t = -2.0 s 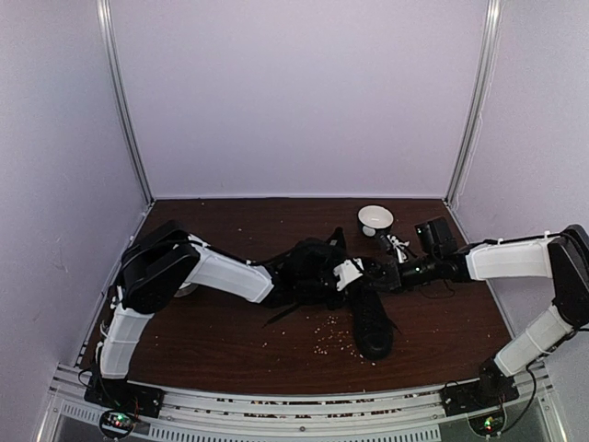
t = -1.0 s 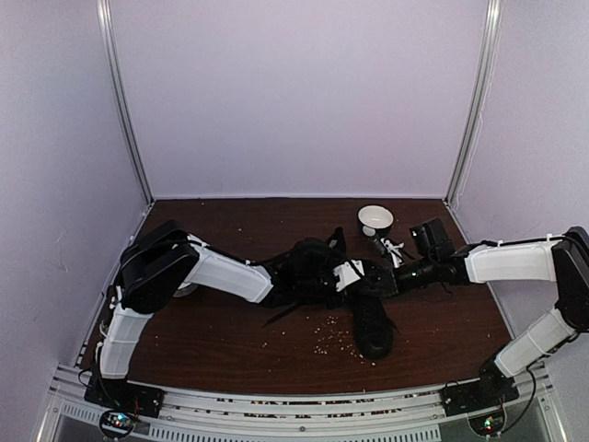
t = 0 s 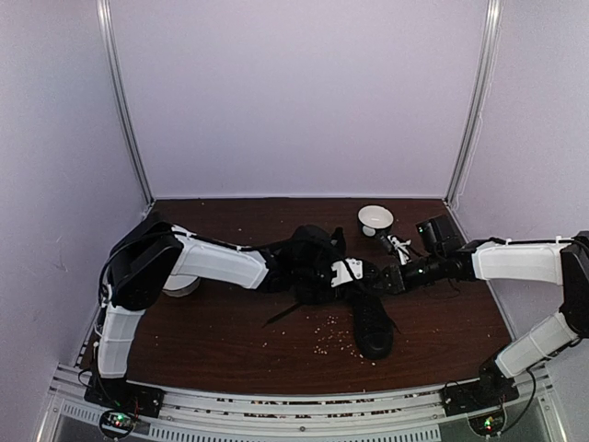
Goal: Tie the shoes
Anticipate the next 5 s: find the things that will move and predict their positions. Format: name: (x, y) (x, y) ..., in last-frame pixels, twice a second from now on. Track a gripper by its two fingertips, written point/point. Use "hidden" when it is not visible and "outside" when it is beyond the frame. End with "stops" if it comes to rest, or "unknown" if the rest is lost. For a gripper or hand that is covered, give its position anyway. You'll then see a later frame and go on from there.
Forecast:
robot's left gripper: (359, 275)/(360, 294) (362, 270)/(360, 291) (369, 272)/(366, 290) (369, 279)/(365, 295) (371, 285)/(371, 286) (367, 285)/(367, 285) (366, 282)/(366, 282) (366, 282)/(366, 282) (367, 282)/(367, 282) (366, 282)/(366, 282) (360, 273)/(361, 293)
robot's right gripper: (369, 288)/(369, 288) (370, 290)/(370, 290) (371, 291)/(371, 291) (370, 290)/(370, 290) (371, 290)/(371, 290) (373, 290)/(373, 290) (376, 279)/(378, 279) (367, 279)/(368, 279) (366, 279)/(371, 278) (363, 280)/(365, 280) (367, 286)/(367, 286)

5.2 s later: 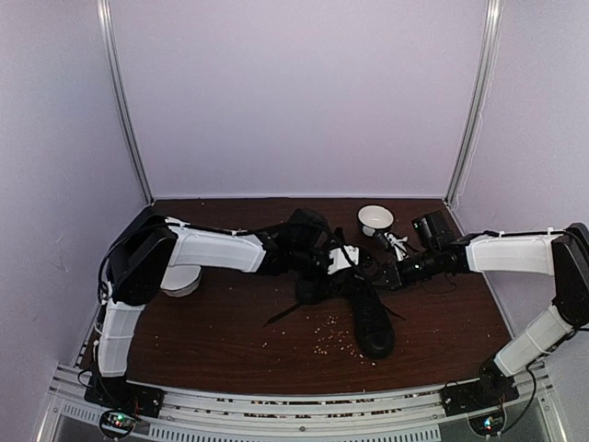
robot's left gripper: (360, 266)/(359, 291) (369, 269)/(361, 296) (368, 278)/(363, 294) (368, 283)/(364, 294) (366, 289)/(366, 289) stops
robot's right gripper: (367, 285)/(367, 285) (367, 285)/(367, 285) (367, 285)/(367, 285) (367, 285)/(367, 285) (367, 284)/(367, 284) (368, 286)/(368, 286) (374, 275)/(374, 275) (368, 287)/(368, 287) (364, 285)/(365, 285) stops

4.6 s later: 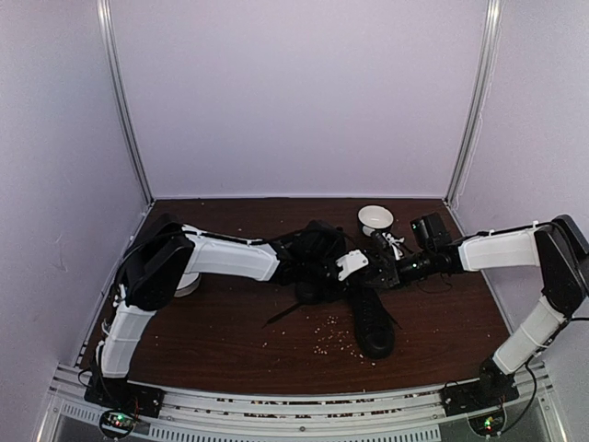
robot's left gripper: (365, 290)/(365, 290) (365, 291)/(365, 291) (369, 287)/(369, 287) (372, 287)/(372, 288) (368, 279)/(370, 290) (359, 282)/(360, 296) (357, 281)/(358, 293) (364, 288)/(364, 288) (366, 288)/(366, 288) stops
robot's right gripper: (360, 284)/(363, 285) (360, 287)/(362, 287) (367, 284)/(367, 284) (370, 283)/(370, 283) (374, 287)/(374, 287) (375, 287)/(375, 287) (372, 286)/(373, 286) (367, 285)/(370, 285) (364, 284)/(367, 284) (366, 286)/(369, 286) (366, 290)/(368, 290)

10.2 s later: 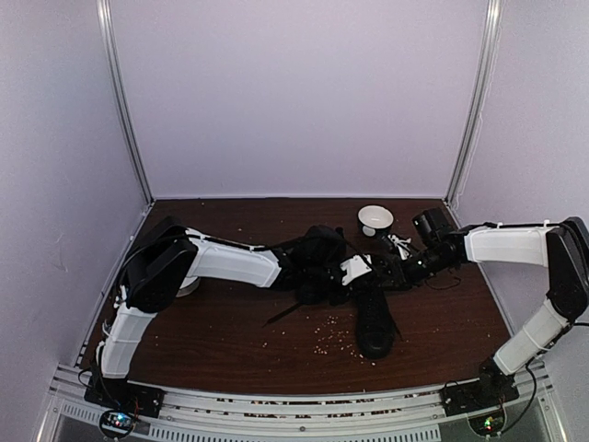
robot's left gripper: (369, 290)/(369, 290) (366, 285)/(368, 298) (365, 279)/(366, 289) (376, 282)/(374, 293) (375, 287)/(374, 291) (373, 291)/(373, 291) (373, 294)/(373, 294) stops
robot's right gripper: (374, 288)/(374, 288) (377, 286)/(377, 286) (377, 287)/(377, 287) (377, 287)/(377, 287) (378, 287)/(378, 287) (379, 287)/(379, 287) (381, 286)/(381, 286) (381, 283)/(381, 283) (383, 280)/(385, 280) (373, 283)/(379, 282) (372, 286)/(377, 284)

